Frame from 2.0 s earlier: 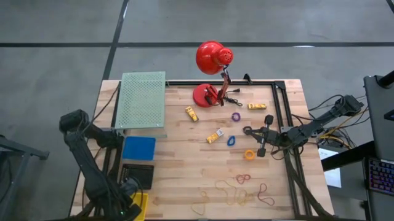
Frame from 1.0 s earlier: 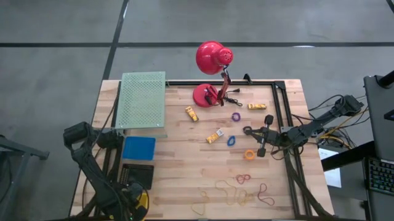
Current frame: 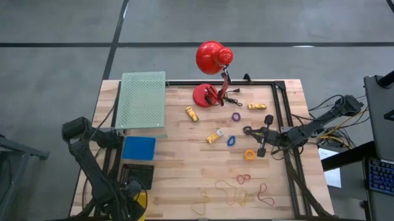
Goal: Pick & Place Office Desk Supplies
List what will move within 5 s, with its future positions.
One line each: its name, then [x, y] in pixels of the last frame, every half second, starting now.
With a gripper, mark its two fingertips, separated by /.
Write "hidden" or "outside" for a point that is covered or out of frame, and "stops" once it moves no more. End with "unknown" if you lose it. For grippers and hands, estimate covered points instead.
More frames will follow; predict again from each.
robot's left gripper: [130, 200]/[135, 206] [146, 189]/[149, 197] [169, 184]/[169, 193] [183, 188]/[180, 196] [188, 191]/[185, 198] [196, 201]/[191, 208] [205, 197]/[201, 204] [204, 195]/[200, 202] [202, 197]/[201, 200] [201, 198]/[201, 198] [202, 197]/[202, 197]

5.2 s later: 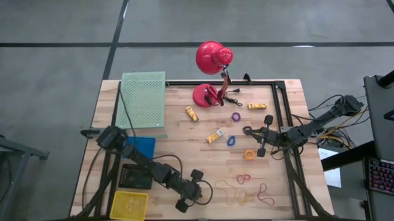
robot's left gripper: [202, 197]/[202, 197] [199, 193]/[199, 193] [190, 188]/[190, 188] [183, 185]/[183, 185] [162, 188]/[162, 188] [148, 194]/[148, 194] [133, 201]/[134, 202] [127, 202]/[127, 202] [128, 202]/[128, 202] [127, 201]/[130, 206] [127, 202]/[130, 207]

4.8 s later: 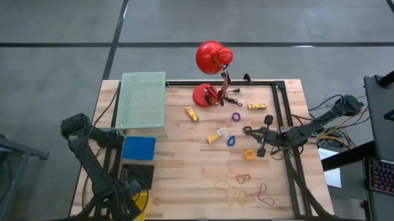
robot's left gripper: [127, 201]/[130, 206] [126, 203]/[129, 209] [149, 178]/[149, 184] [178, 165]/[178, 172] [192, 144]/[191, 151] [178, 134]/[177, 140] [176, 132]/[175, 139] stops
robot's right gripper: [245, 131]/[245, 131] [245, 131]/[245, 131] [245, 131]/[245, 131] [245, 131]/[245, 131] [245, 131]/[245, 131] [245, 131]/[245, 131] [245, 131]/[245, 131] [245, 131]/[245, 131] [246, 131]/[246, 131] [245, 138]/[245, 138] [225, 159]/[225, 159]

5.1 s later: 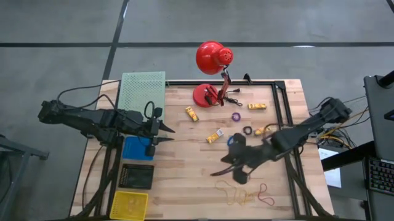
robot's right gripper: [221, 161]/[221, 161] [224, 165]/[224, 165] [223, 178]/[223, 178] [222, 180]/[223, 179] [222, 183]/[227, 177] [224, 184]/[228, 179] [225, 185]/[229, 180] [227, 183]/[228, 181] [225, 182]/[225, 182] [215, 178]/[215, 178] [200, 176]/[200, 176]

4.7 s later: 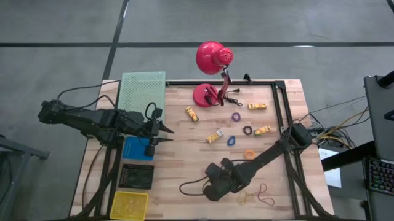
robot's right gripper: [209, 178]/[209, 178] [194, 176]/[194, 176] [180, 182]/[180, 182] [172, 185]/[172, 185] [164, 188]/[164, 188] [167, 186]/[167, 186] [167, 189]/[167, 185] [167, 188]/[168, 181] [185, 186]/[187, 182] [206, 198]/[210, 196] [213, 196]/[216, 193]

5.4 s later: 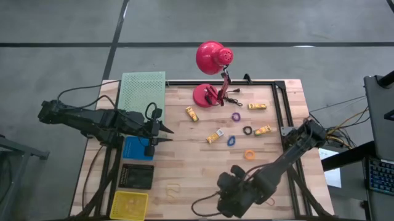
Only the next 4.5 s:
robot's left gripper: [174, 133]/[173, 140] [174, 133]/[173, 140] [174, 133]/[173, 140] [174, 133]/[173, 140] [168, 150]/[166, 156] [167, 166]/[166, 173] [173, 171]/[173, 179] [171, 185]/[169, 196] stops

